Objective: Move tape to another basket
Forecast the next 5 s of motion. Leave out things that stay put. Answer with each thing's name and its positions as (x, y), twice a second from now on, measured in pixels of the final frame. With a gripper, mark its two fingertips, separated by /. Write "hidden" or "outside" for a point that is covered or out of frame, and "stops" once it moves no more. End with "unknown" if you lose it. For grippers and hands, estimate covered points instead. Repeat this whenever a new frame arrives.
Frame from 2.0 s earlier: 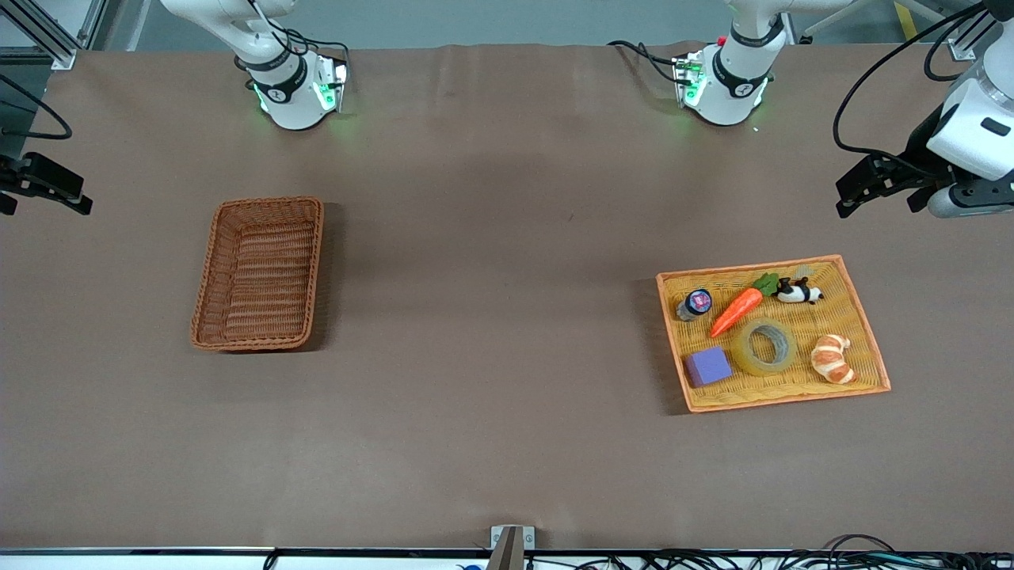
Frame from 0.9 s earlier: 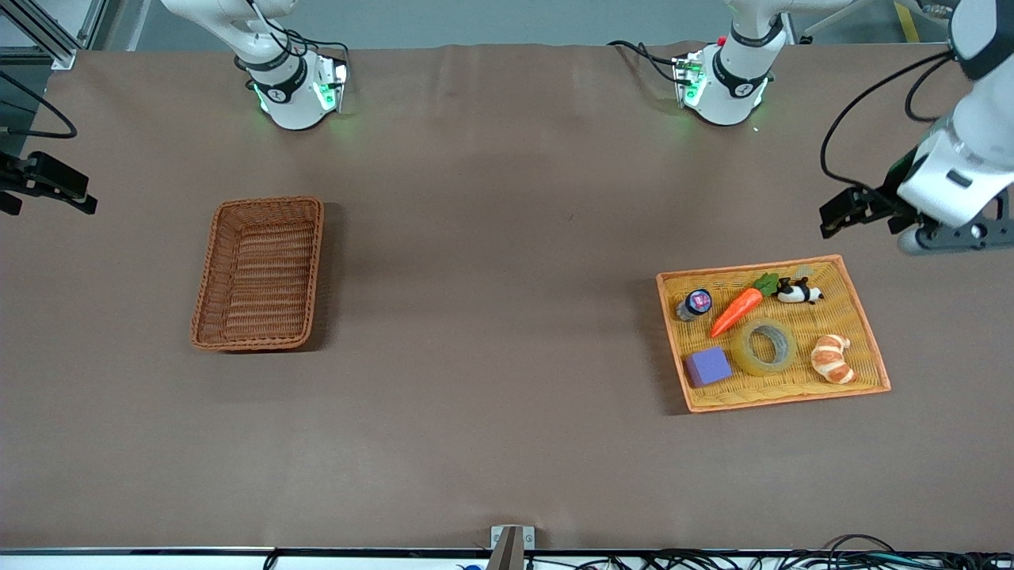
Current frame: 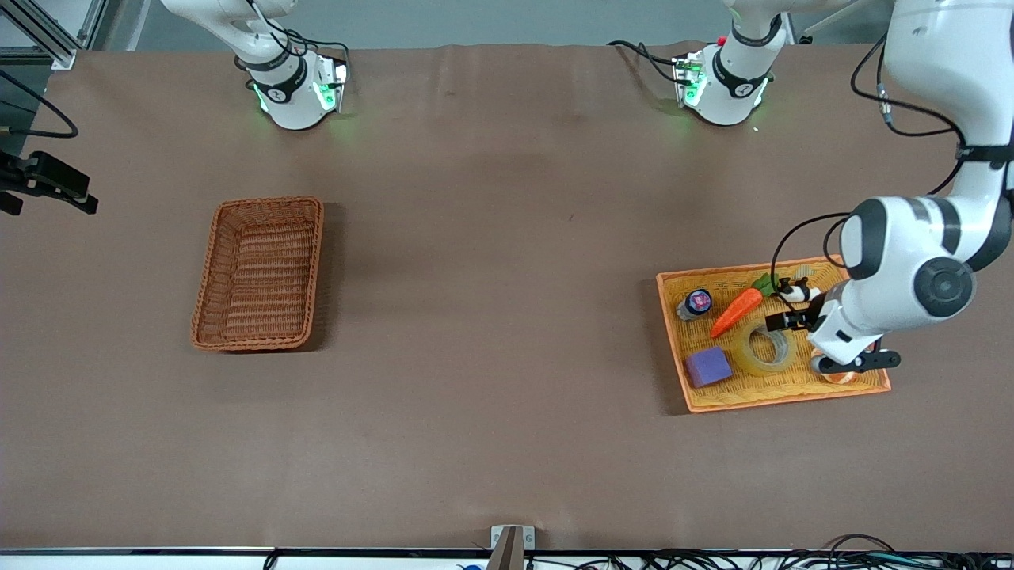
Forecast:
yellowish tape roll: (764, 347) (764, 347) (763, 345) (762, 341) (768, 330) (681, 312) (552, 287) (470, 290) (456, 293) stops
robot's left gripper: (772, 326)/(818, 321) (776, 346)/(819, 340) (762, 344)/(799, 340) (771, 341)/(781, 340) (802, 330)/(813, 330) (741, 320)/(753, 321) (570, 289)/(581, 291) (485, 287)/(495, 290) (468, 293)/(477, 297) (454, 293)/(485, 306) (528, 318)/(583, 329)
robot's right gripper: (23, 209)/(92, 207) (22, 209)/(92, 207) (22, 209)/(92, 207) (22, 209)/(92, 207) (24, 207)/(93, 206) (23, 208)/(93, 206) (17, 207)/(87, 207) (14, 208)/(83, 208) (22, 211)/(91, 211) (59, 250)/(125, 247) (164, 281)/(225, 274)

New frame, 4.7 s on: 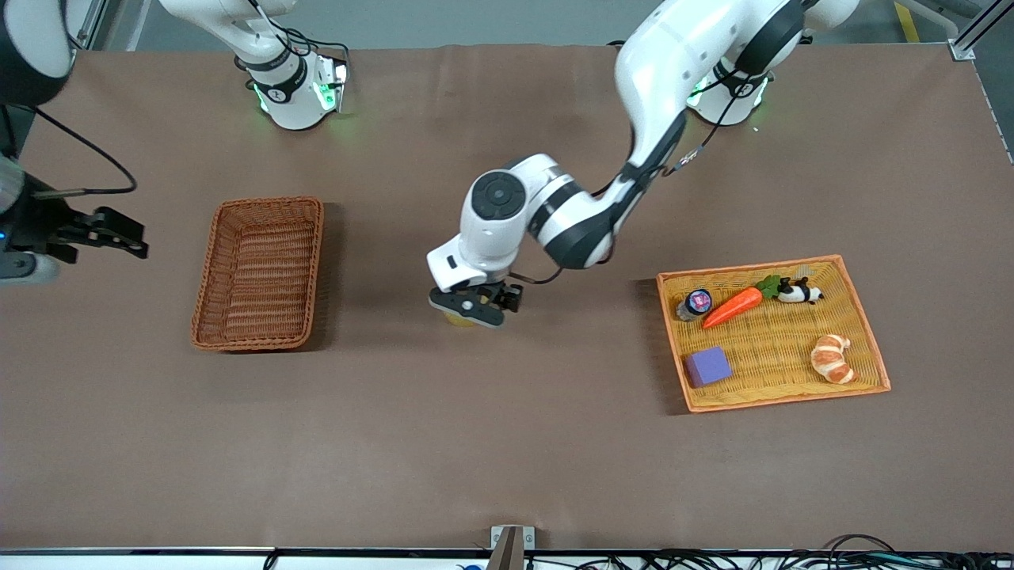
yellowish tape roll: (463, 298) (463, 298) (463, 298) (463, 298) (463, 298) (463, 298) (463, 296) (410, 312) (232, 289) (245, 271) (258, 280)
robot's left gripper: (455, 293)/(497, 309) (597, 321)/(658, 325) (750, 327)/(816, 323) (798, 297)/(862, 296) (802, 254)/(867, 252) (820, 244)/(883, 239) (814, 245)/(876, 241) (805, 240)/(865, 240) (805, 234)/(866, 236) (817, 238)/(879, 239) (818, 250)/(881, 250)
robot's right gripper: (78, 257)/(143, 252) (234, 288)/(291, 281) (348, 295)/(397, 284) (404, 308)/(448, 300) (420, 312)/(461, 303) (427, 304)/(462, 296) (440, 302)/(450, 301) (380, 316)/(391, 314) (202, 301)/(214, 297) (218, 283)/(228, 279) (224, 285)/(245, 278)

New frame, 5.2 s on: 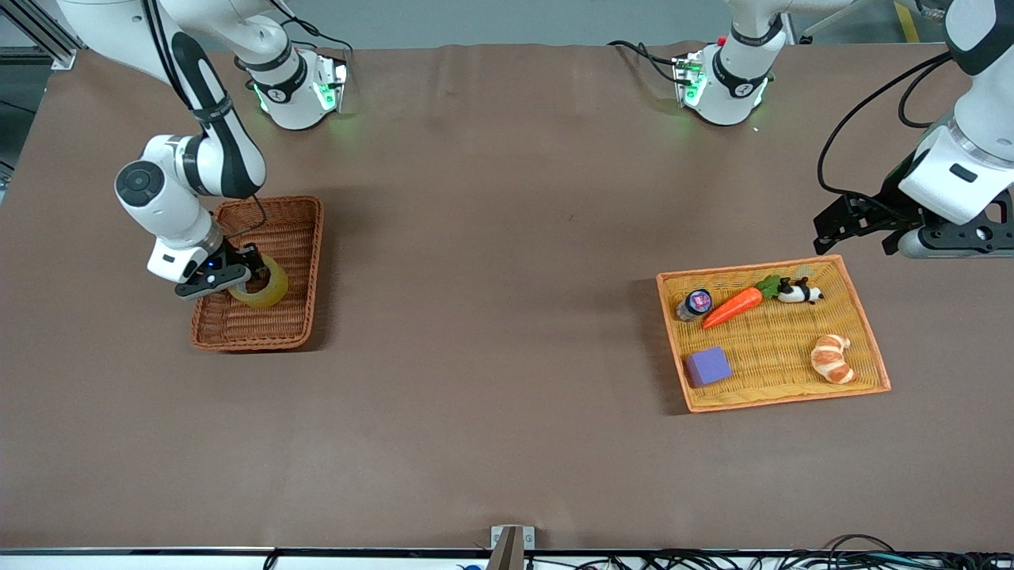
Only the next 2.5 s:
robot's right gripper: (223, 287)/(254, 276) (165, 312)/(216, 297) (65, 292)/(129, 281) (31, 208)/(95, 213) stops

